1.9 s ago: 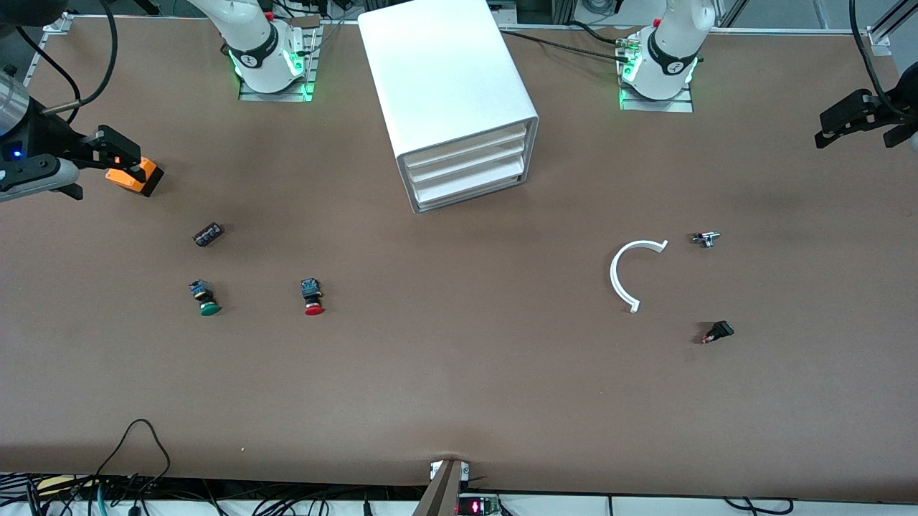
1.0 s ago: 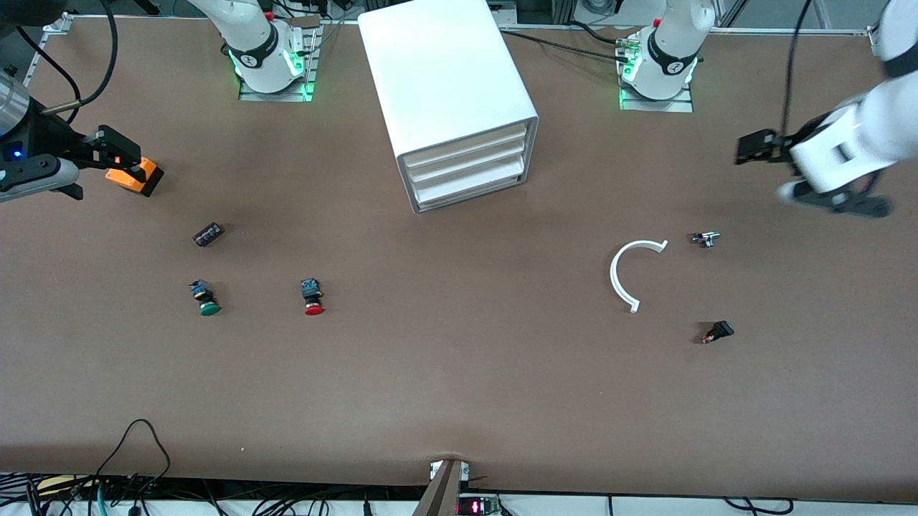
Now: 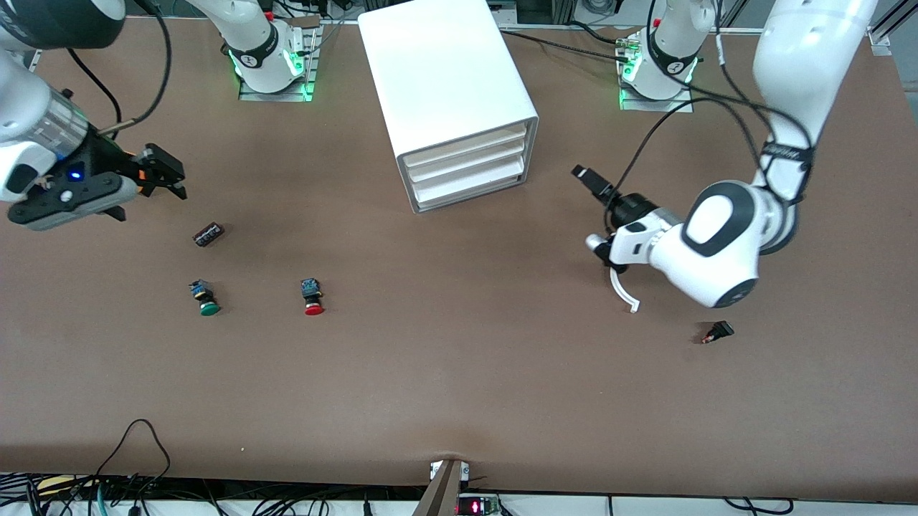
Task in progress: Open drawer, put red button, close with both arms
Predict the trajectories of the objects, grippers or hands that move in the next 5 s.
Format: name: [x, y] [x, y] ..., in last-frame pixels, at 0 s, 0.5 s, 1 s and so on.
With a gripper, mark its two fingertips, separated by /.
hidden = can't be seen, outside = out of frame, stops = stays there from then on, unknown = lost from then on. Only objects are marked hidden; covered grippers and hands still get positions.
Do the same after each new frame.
red push button: [311, 297] [311, 297] [311, 297] [311, 297] [311, 297] [311, 297] [309, 294] [302, 282] [295, 267] [329, 248] [396, 227]
white drawer: [452, 103] [452, 103] [452, 103] [452, 103] [452, 103] [451, 115] [458, 137] [465, 155] [471, 169] [473, 176] [473, 176]
robot's left gripper: [576, 168]/[595, 189] [511, 177]/[520, 195] [476, 171]/[484, 190] [451, 155]/[457, 170] [444, 158]/[447, 164] [442, 168]/[443, 170] [451, 190]/[452, 192] [458, 204]/[459, 206] [475, 232]/[479, 238] [563, 249]/[577, 260] [661, 245]/[692, 262]
robot's right gripper: [125, 216]/[181, 196] [155, 221]/[206, 200] [208, 253]/[250, 235] [267, 281]/[304, 268] [288, 286]/[324, 276] [299, 296]/[324, 289] [303, 295]/[319, 291] [284, 269]/[302, 263] [279, 251]/[298, 244] [294, 246]/[313, 240] [404, 210]/[424, 208]

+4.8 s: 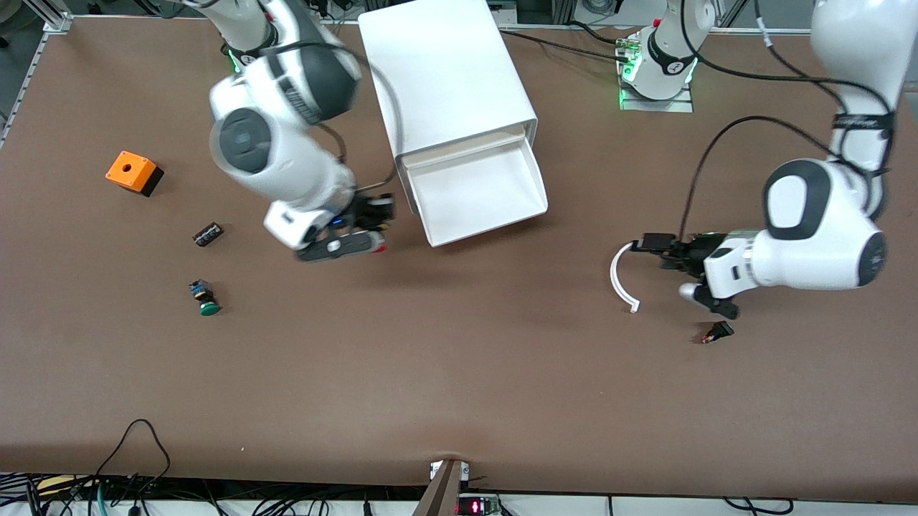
red push button: [374, 235] [437, 211] [467, 202] [466, 204] [466, 205] [466, 205] [466, 205] [466, 205] [466, 205] hidden hidden
white drawer: [473, 176] [473, 176] [473, 176] [473, 176] [473, 176] [473, 176] [473, 176] [473, 176] [470, 164] [461, 136] [453, 109]
robot's left gripper: [628, 247]/[656, 263] [723, 244]/[761, 260] [771, 228]/[820, 238] [779, 224]/[832, 233] [712, 225]/[764, 224] [616, 231]/[664, 222] [521, 252]/[563, 239] [482, 259]/[520, 245] [471, 245]/[507, 230] [457, 220]/[493, 206] [454, 196]/[490, 185]
robot's right gripper: [363, 227]/[382, 223] [455, 188]/[474, 186] [458, 197]/[476, 194] [455, 201]/[473, 199] [447, 203]/[480, 199] [357, 226]/[407, 224] [243, 219]/[295, 208] [152, 186]/[204, 173] [111, 186]/[165, 167] [83, 182]/[140, 162] [65, 181]/[126, 162]

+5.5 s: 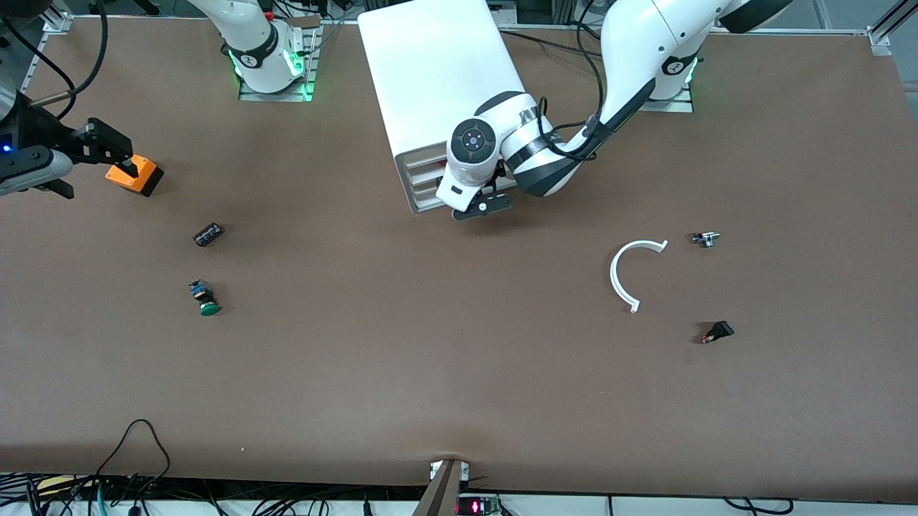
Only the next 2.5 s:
robot's left gripper: [452, 188]/[488, 178] [469, 212]/[507, 201] [529, 251]/[573, 246] [639, 269]/[690, 273] [756, 242]/[814, 248] [805, 187]/[865, 186]

